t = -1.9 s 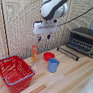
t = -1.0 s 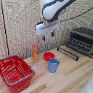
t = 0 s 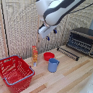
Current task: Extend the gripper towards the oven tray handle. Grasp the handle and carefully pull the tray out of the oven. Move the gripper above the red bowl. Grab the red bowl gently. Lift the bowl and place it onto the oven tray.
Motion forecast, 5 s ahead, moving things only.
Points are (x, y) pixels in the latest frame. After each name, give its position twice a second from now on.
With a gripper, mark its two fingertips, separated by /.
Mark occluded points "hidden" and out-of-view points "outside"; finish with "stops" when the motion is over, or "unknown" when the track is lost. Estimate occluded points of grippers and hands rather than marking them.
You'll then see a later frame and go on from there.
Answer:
gripper: (56, 33)/(50, 39) (56, 35)/(51, 42) (60, 34)/(56, 41) (66, 35)/(62, 42) (71, 36)/(67, 43) (77, 36)/(73, 43) (80, 38)/(76, 44) (82, 39)/(78, 45) (82, 40)/(78, 46) (82, 42)/(79, 46) (82, 42)/(81, 44)

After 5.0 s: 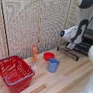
metal oven tray: (83, 42) (83, 42) (83, 43) (80, 44) (79, 44) (78, 45) stops
gripper: (82, 42)/(81, 44) (81, 43)/(81, 43) (78, 44)/(78, 44) (73, 46)/(72, 47) (71, 46)/(71, 47) (71, 42)/(68, 47) (71, 37)/(66, 42) (68, 38)/(63, 43) (66, 43)/(59, 47) (63, 47)/(56, 49) (60, 49)/(53, 51)

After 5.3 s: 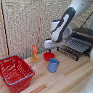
red bowl: (49, 56) (49, 56) (49, 56) (49, 56) (49, 55) (50, 52) (51, 49) (54, 44) (58, 39) (64, 37) (70, 37)
gripper: (59, 50)/(52, 51) (59, 52)/(52, 54) (58, 55)/(51, 56) (57, 55)/(51, 57) (55, 57)/(52, 57) (54, 56)/(54, 56) (57, 51)/(56, 51) (61, 43)/(60, 43) (64, 39)/(64, 39) (70, 37)/(70, 37) (77, 37)/(77, 37)

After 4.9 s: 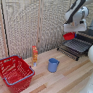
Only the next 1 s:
red bowl: (69, 36) (72, 41) (74, 44)
gripper: (76, 36)/(76, 36) (81, 40)/(81, 40) (83, 41)/(79, 41)

